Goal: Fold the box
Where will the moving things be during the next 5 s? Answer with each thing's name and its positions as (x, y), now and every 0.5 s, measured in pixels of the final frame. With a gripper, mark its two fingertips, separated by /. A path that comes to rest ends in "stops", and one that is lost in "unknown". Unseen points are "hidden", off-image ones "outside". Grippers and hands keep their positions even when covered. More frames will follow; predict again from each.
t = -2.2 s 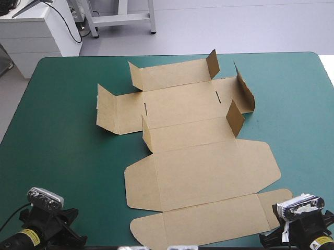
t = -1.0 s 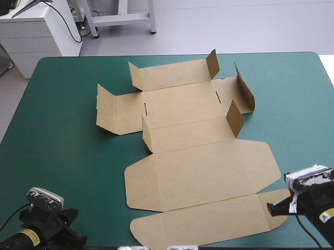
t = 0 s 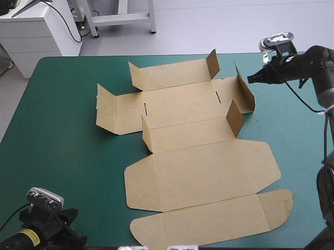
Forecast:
brown cardboard box: (194, 153) (194, 153) (194, 153) (194, 153) (194, 154) (193, 156) (192, 161) (189, 167) (185, 173) (176, 173) (168, 173)
right gripper: (264, 69)/(267, 67) (237, 79)/(247, 75) (234, 90)/(249, 84) (240, 93)/(250, 89) (243, 93)/(246, 91) (234, 92)/(237, 90) (222, 93)/(225, 91) (204, 95)/(206, 93) (185, 97)/(187, 95) (165, 99)/(166, 96) (147, 100)/(148, 98)

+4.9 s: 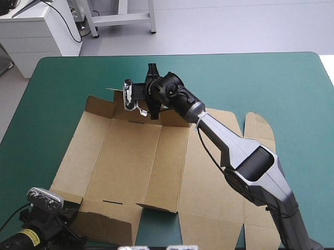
brown cardboard box: (168, 173) (168, 168) (167, 163) (167, 159) stops
right gripper: (147, 101)/(148, 98) (146, 98)/(146, 96) (145, 96)/(145, 94) (144, 96)/(145, 90) (143, 99)/(150, 77) (144, 101)/(153, 73) (158, 90)/(171, 65) (200, 78)/(214, 58) (243, 91)/(254, 79) (278, 112)/(288, 107) (279, 172)/(291, 168)

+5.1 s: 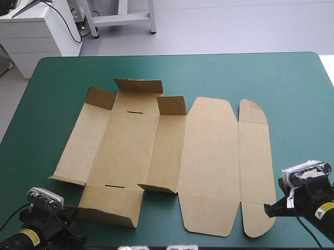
left gripper: (73, 209)/(77, 211) (73, 209)/(77, 211) (72, 189)/(76, 191) (73, 160)/(77, 162) (81, 141)/(83, 144) (72, 134)/(73, 137) (57, 134)/(58, 138) (40, 141)/(46, 141) (49, 147)/(57, 144) (68, 152)/(76, 149) (83, 151)/(88, 150)
right gripper: (279, 181)/(291, 177) (289, 193)/(302, 190) stops

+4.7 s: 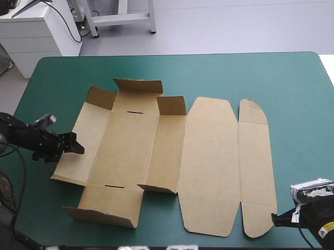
brown cardboard box: (168, 157) (172, 155) (186, 153) (198, 153) (198, 162) (194, 166) (188, 170) (184, 172) (182, 171) (178, 170) (177, 169)
left gripper: (76, 154)/(84, 151) (87, 150)/(90, 150) (105, 128)/(108, 129) (126, 105)/(129, 107) (148, 97)/(149, 100) (163, 95)/(163, 98) (160, 100)/(160, 103) (164, 107)/(164, 110) (162, 107)/(162, 109) (156, 105)/(156, 107) (154, 104)/(154, 107)
right gripper: (291, 193)/(303, 190) (291, 192)/(304, 189) (289, 190)/(306, 187) (286, 189)/(309, 186) (285, 189)/(310, 186) (285, 188)/(310, 185) (287, 185)/(313, 183) (290, 184)/(316, 184) (281, 160)/(307, 159) (258, 116)/(281, 113) (245, 101)/(266, 98)

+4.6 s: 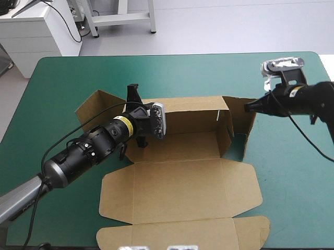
right gripper: (252, 103)/(273, 99) (243, 101)/(263, 98) (234, 98)/(253, 97) (226, 96)/(242, 96) (226, 104)/(241, 104) (228, 112)/(240, 112) (225, 121)/(237, 120) (226, 134)/(243, 121) (216, 142)/(233, 129) (206, 143)/(226, 128) (206, 137)/(223, 127)

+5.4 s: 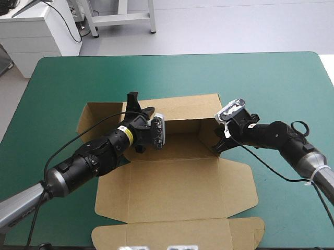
brown cardboard box: (172, 171) (174, 173) (185, 179) (185, 179) (185, 179) (188, 178) (190, 176) (189, 173) (188, 174) (189, 172) (190, 171)
left gripper: (154, 109)/(154, 111) (154, 112)/(156, 129) (167, 127)/(165, 152) (181, 143)/(180, 147) (139, 114)/(142, 118) (105, 109)/(108, 112) (71, 104)/(75, 106) (63, 106)/(66, 108) stops
right gripper: (214, 131)/(222, 129) (215, 130)/(221, 128) (214, 130)/(221, 128) (214, 130)/(221, 128) (215, 130)/(221, 128) (219, 129)/(225, 127) (224, 128)/(228, 126) (233, 123)/(238, 121) (229, 123)/(234, 122) (225, 119)/(230, 118) (221, 115)/(226, 114)

